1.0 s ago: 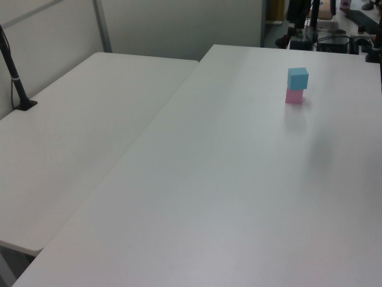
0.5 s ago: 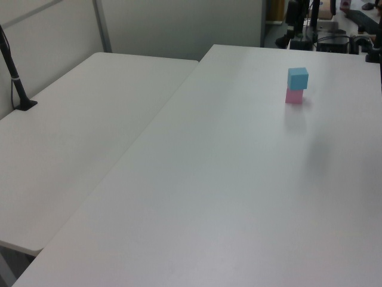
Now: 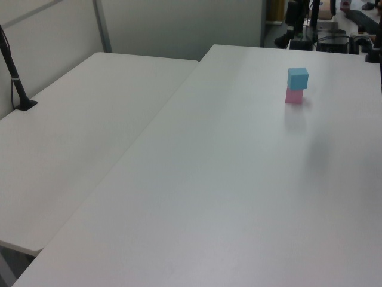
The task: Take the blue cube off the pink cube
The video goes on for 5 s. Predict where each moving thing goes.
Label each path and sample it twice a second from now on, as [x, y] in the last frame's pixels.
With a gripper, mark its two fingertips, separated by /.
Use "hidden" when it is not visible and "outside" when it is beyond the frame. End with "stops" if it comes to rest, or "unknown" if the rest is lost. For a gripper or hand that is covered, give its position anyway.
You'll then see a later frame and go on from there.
blue cube: [298, 79] [298, 79] [298, 79] [298, 79] [298, 79] [298, 79] [298, 79] [301, 72] [324, 57] [338, 55] [332, 68]
gripper: [299, 32]/[291, 39] [298, 32]/[291, 39] [305, 26]/[303, 37] [304, 41]/[302, 53] [296, 67]/[293, 80] [299, 65]/[297, 78] [298, 75]/[297, 86] [300, 71]/[299, 79] [323, 55]/[323, 63] [337, 53]/[336, 59] [332, 67]/[330, 73]

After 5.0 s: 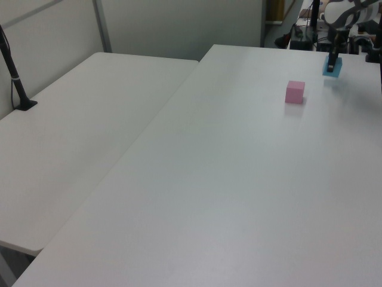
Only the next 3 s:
gripper: [332, 65]/[330, 72] [332, 72]/[329, 79] [335, 63]/[331, 74] [344, 37]/[339, 44] [354, 9]/[347, 11] [331, 12]/[320, 16] [303, 26]/[295, 35]

